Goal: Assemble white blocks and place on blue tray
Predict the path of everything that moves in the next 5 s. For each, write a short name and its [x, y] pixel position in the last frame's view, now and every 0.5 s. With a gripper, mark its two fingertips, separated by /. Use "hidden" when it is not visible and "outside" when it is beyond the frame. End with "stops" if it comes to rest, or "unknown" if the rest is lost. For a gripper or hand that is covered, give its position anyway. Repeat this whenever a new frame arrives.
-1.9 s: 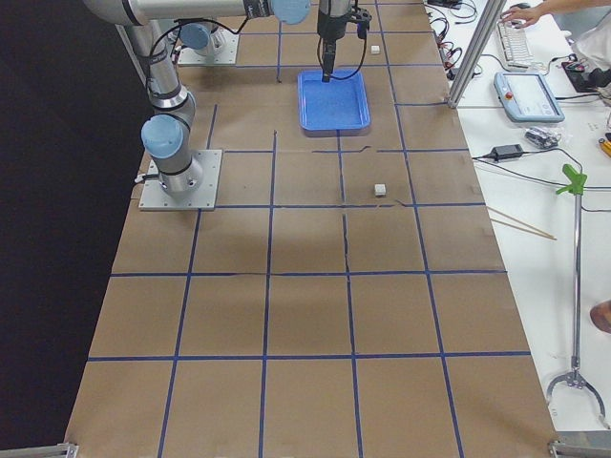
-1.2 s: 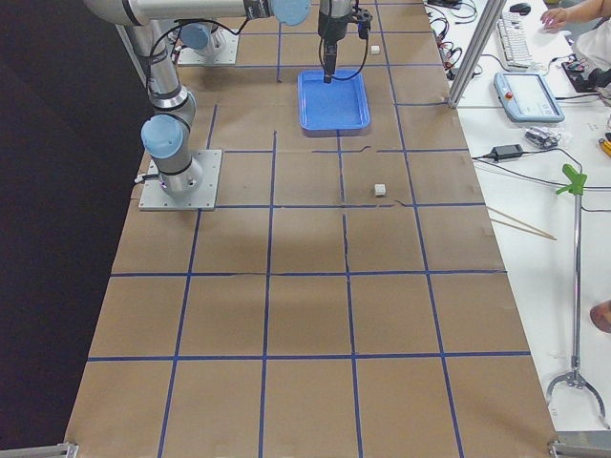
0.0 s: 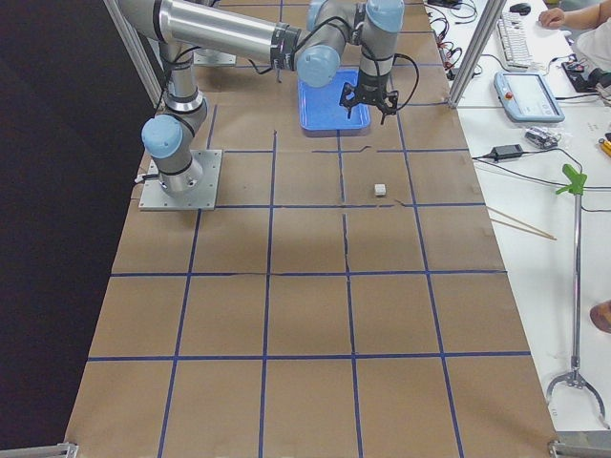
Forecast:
white block: hidden hidden hidden [375, 48] [375, 47] [374, 45] [369, 51] [348, 75] [338, 87] [334, 91] [331, 95]
left gripper: [349, 118]/[383, 124] [376, 142]/[410, 141] [373, 166]/[403, 167] [371, 184]/[397, 186] [372, 186]/[392, 187] [374, 188]/[388, 189] [375, 189]/[385, 189] [376, 188]/[385, 188] [373, 174]/[383, 174] [368, 153]/[377, 153] [362, 131]/[372, 131]
right gripper: outside [370, 36]/[379, 25] [371, 40]/[387, 32] [371, 42]/[392, 38] [370, 43]/[387, 40] [369, 43]/[382, 42] [363, 50]/[374, 50] [343, 74]/[354, 74] [330, 73]/[344, 72] [322, 54]/[342, 53] [314, 34]/[339, 34]

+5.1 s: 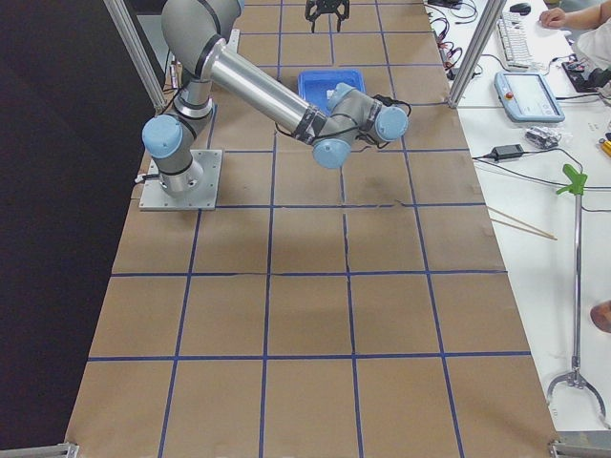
left gripper: [362, 129]/[371, 129] [351, 112]/[361, 112] [340, 95]/[350, 95] [335, 95]/[345, 95] [331, 96]/[340, 96] [326, 96]/[335, 96] stops

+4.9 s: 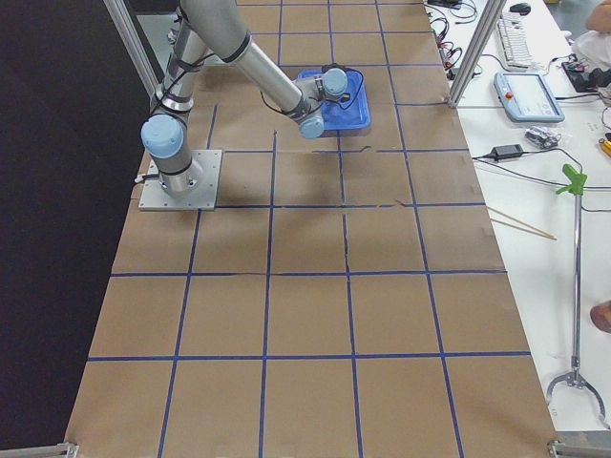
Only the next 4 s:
left gripper: [326, 97]/[335, 97] [326, 97]/[335, 97] [326, 97]/[335, 97] [330, 97]/[343, 101] [337, 96]/[355, 107] [342, 96]/[363, 113] [345, 100]/[359, 119] [341, 88]/[350, 103] [337, 75]/[340, 86]

